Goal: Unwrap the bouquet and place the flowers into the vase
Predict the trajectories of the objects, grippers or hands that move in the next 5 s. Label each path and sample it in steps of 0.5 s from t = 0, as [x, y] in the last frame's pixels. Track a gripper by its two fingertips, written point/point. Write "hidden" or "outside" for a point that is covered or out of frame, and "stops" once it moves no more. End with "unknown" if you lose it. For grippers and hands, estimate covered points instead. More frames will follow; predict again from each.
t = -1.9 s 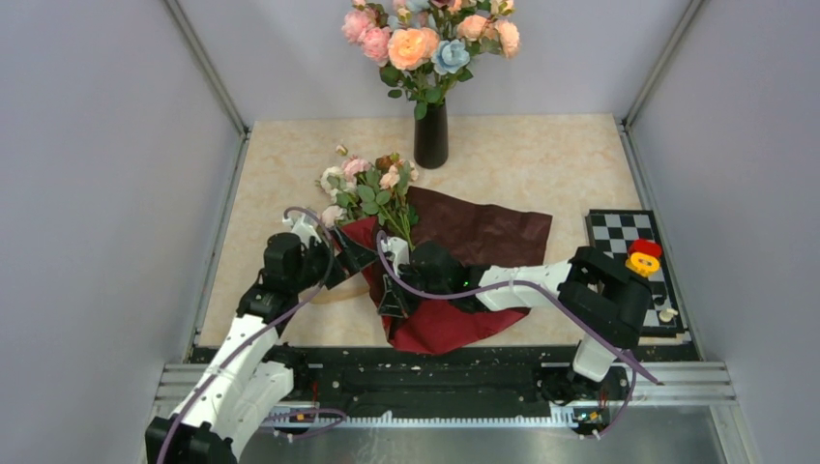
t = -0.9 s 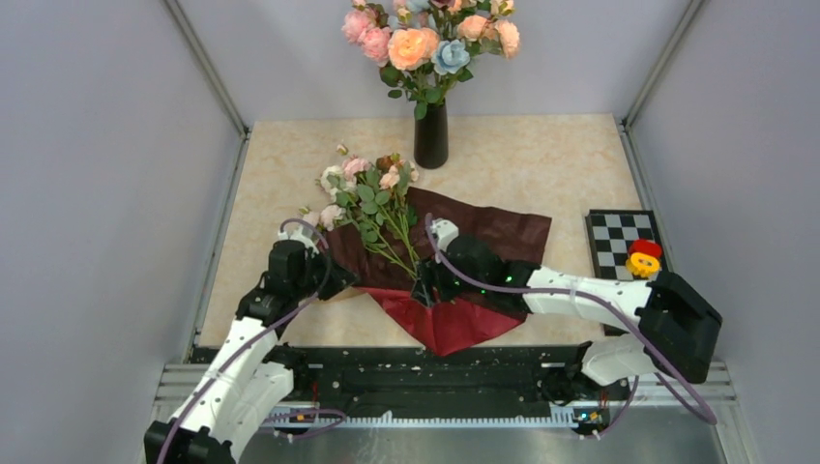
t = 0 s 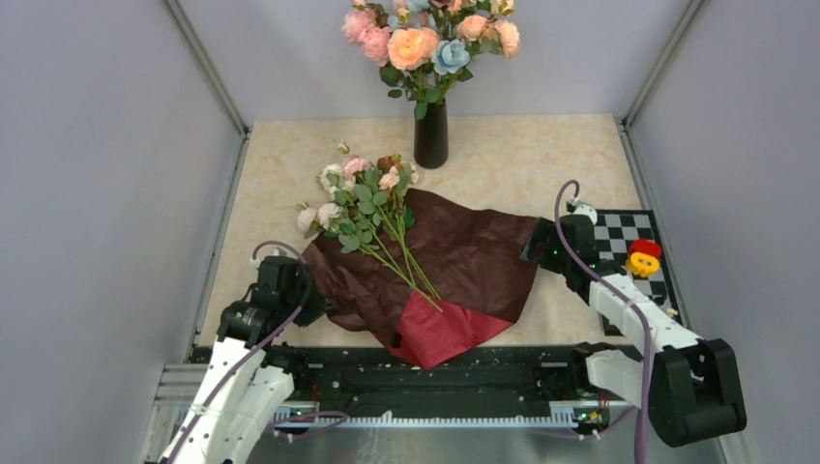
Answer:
maroon and red wrapping paper: [428, 270] [428, 270] [430, 254] [428, 255] [424, 260] stops
stem with two pale pink blooms: [355, 240] [355, 240] [364, 226] stops
peach rose stem: [397, 218] [397, 218] [406, 201] stops
white and pink rose stem: [368, 205] [368, 205] [377, 192] stops
rust-brown flower stem: [397, 209] [397, 209] [404, 191] stops
robot's left gripper: [331, 304]/[331, 304] [331, 303]/[331, 303] [336, 295]/[336, 295] [331, 316]/[331, 316] [316, 321]/[343, 301] [313, 279]/[346, 263] [359, 263]/[385, 247] [366, 284]/[391, 268] [368, 279]/[394, 268] [412, 293]/[437, 286] [426, 302]/[449, 298]
robot's right gripper: [525, 248]/[552, 258] [533, 247]/[541, 250] [548, 213]/[548, 213] [547, 211]/[547, 211] [542, 205]/[553, 211] [551, 183]/[573, 194] [512, 223]/[529, 229] [484, 276]/[498, 278] [486, 282]/[499, 285] [486, 278]/[499, 280] [468, 272]/[482, 272]

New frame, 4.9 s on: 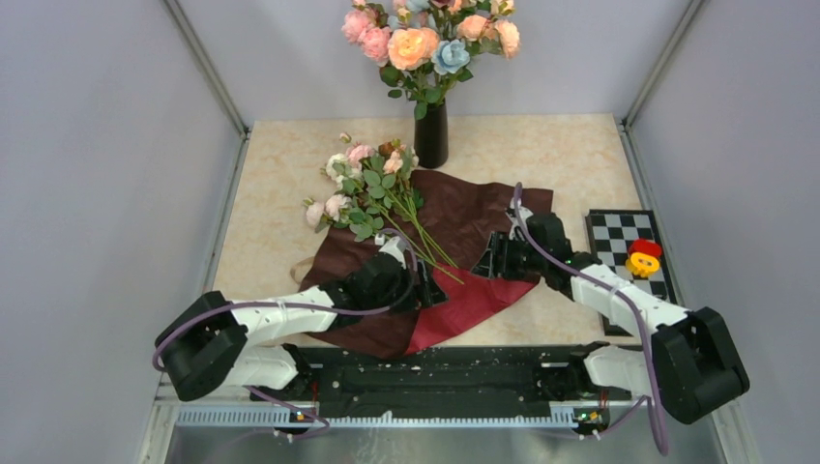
robot's left gripper: [422, 302]/[447, 297] [432, 306]/[442, 304] [438, 307]/[438, 307] [440, 309]/[440, 309] [440, 313]/[440, 313] [461, 329]/[461, 329] [471, 350]/[471, 351] [461, 329]/[478, 361] [417, 289]/[448, 305] [410, 289]/[442, 294] [411, 281]/[439, 289]
robot's right gripper: [472, 271]/[487, 272] [460, 278]/[470, 277] [441, 276]/[451, 273] [437, 273]/[446, 270] [437, 274]/[443, 272] [434, 265]/[441, 263] [433, 264]/[440, 262] [435, 256]/[450, 250] [454, 279]/[473, 275] [477, 310]/[494, 308] [484, 318]/[501, 317]

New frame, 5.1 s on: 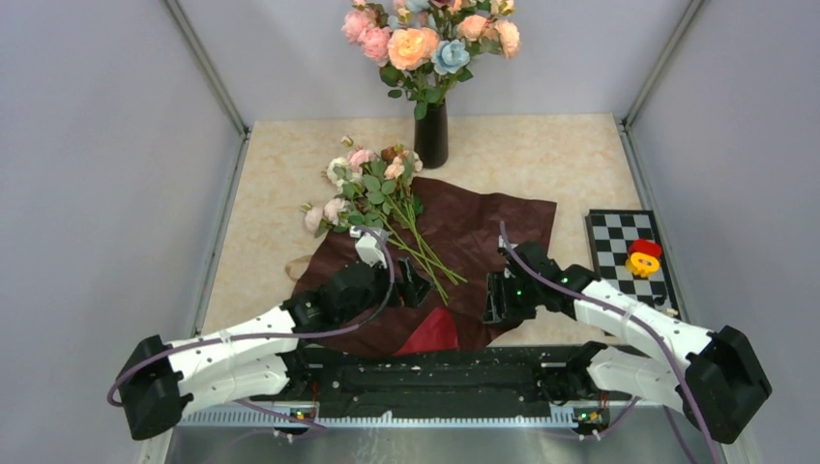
robot's left gripper: [403, 280]/[433, 284] [391, 291]/[424, 291] [391, 292]/[423, 290] [398, 283]/[429, 277] [397, 276]/[427, 267] [389, 277]/[421, 272] [361, 261]/[392, 250] [384, 253]/[404, 237] [394, 240]/[405, 227] [395, 235]/[402, 227] [398, 231]/[400, 228]
robot's right gripper: [485, 319]/[501, 318] [488, 332]/[504, 330] [472, 306]/[487, 305] [482, 341]/[497, 342] [486, 345]/[501, 345] [481, 328]/[499, 328] [458, 272]/[476, 269] [456, 258]/[472, 254] stops

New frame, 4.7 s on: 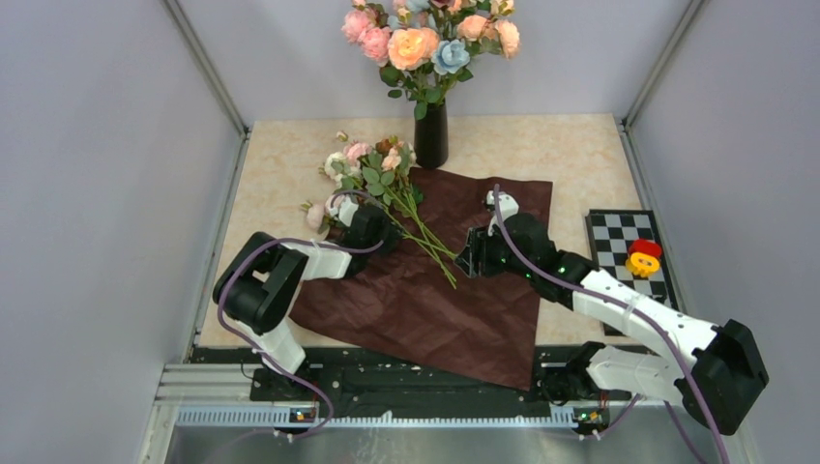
stem with two pale pink blooms: [366, 219] [367, 216] [356, 210] [356, 203] [391, 196] [413, 202] [413, 200] [416, 199] [458, 163] [448, 96] [442, 57]
robot's left gripper: [397, 233]/[400, 228] [399, 229]/[399, 229] [385, 230]/[385, 230] [374, 220]/[374, 220] [407, 247]/[407, 247] [428, 259]/[428, 259] [426, 257]/[426, 257] [423, 254]/[428, 259] [367, 217]/[398, 221] [298, 212]/[336, 208] [285, 215]/[324, 210]
robot's right gripper: [456, 260]/[471, 256] [456, 260]/[471, 256] [457, 263]/[472, 259] [444, 256]/[462, 249] [410, 230]/[421, 217] [403, 237]/[407, 228] [404, 230]/[406, 228] [409, 227]/[409, 227] [446, 189]/[446, 189] [443, 97]/[443, 97] [438, 45]/[438, 45]

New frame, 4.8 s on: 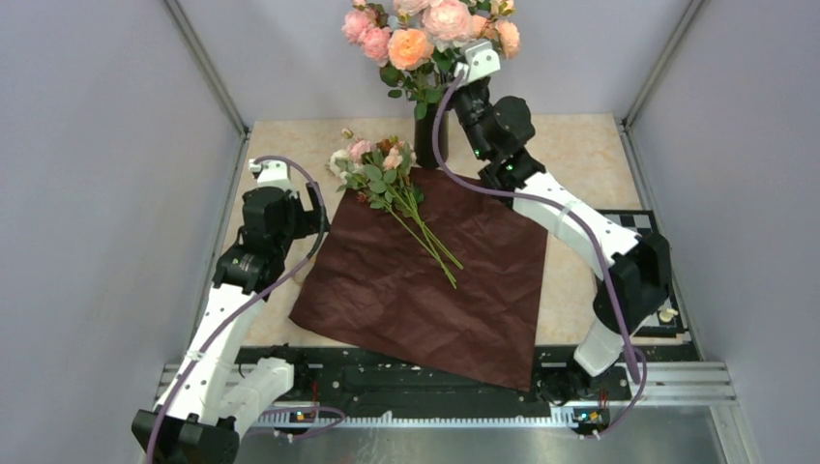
stem with two pale pink blooms: [442, 59] [442, 53] [441, 47] [434, 52] [431, 59] [430, 66] [430, 74] [429, 81] [427, 88] stops
robot's right gripper: [438, 56]/[439, 56] [441, 32]/[441, 32] [434, 27]/[435, 27] [431, 39]/[431, 39] [427, 50]/[427, 50] [429, 62]/[429, 62] [428, 66]/[428, 66] [428, 77]/[428, 77] [426, 85]/[429, 84] [421, 107]/[436, 102] [422, 130]/[445, 122]

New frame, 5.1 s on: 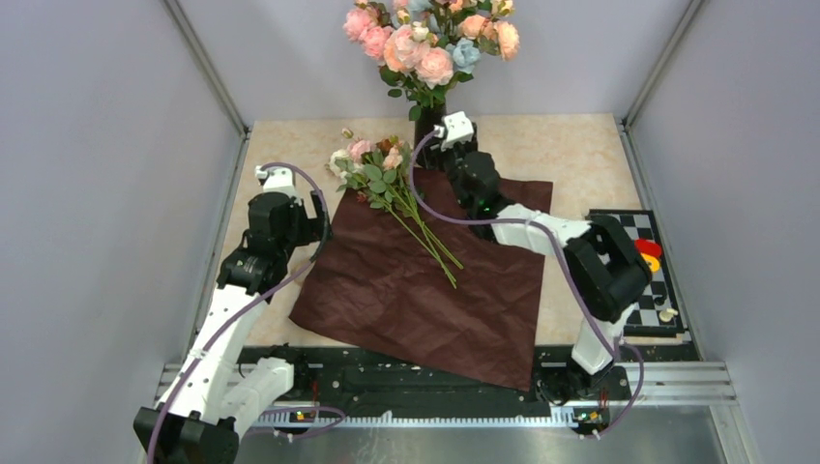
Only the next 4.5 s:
peach rose stem: [404, 197] [404, 197] [404, 197] [404, 197] [404, 197] [404, 197] [404, 197] [407, 193] [408, 183] [404, 172]
robot's left gripper: [287, 221]/[326, 216] [318, 225]/[352, 216] [395, 241]/[421, 230] [422, 232]/[434, 227] [424, 232]/[429, 230] [424, 232]/[427, 231] [425, 232]/[428, 231] [426, 231]/[426, 231] [423, 218]/[423, 218] [413, 215]/[413, 215]
robot's right gripper: [428, 135]/[452, 127] [456, 167]/[482, 160] [499, 189]/[522, 189] [496, 204]/[517, 203] [494, 204]/[515, 204] [494, 205]/[515, 205] [494, 205]/[515, 205] [494, 206]/[515, 206] [495, 206]/[516, 206] [485, 208]/[507, 205]

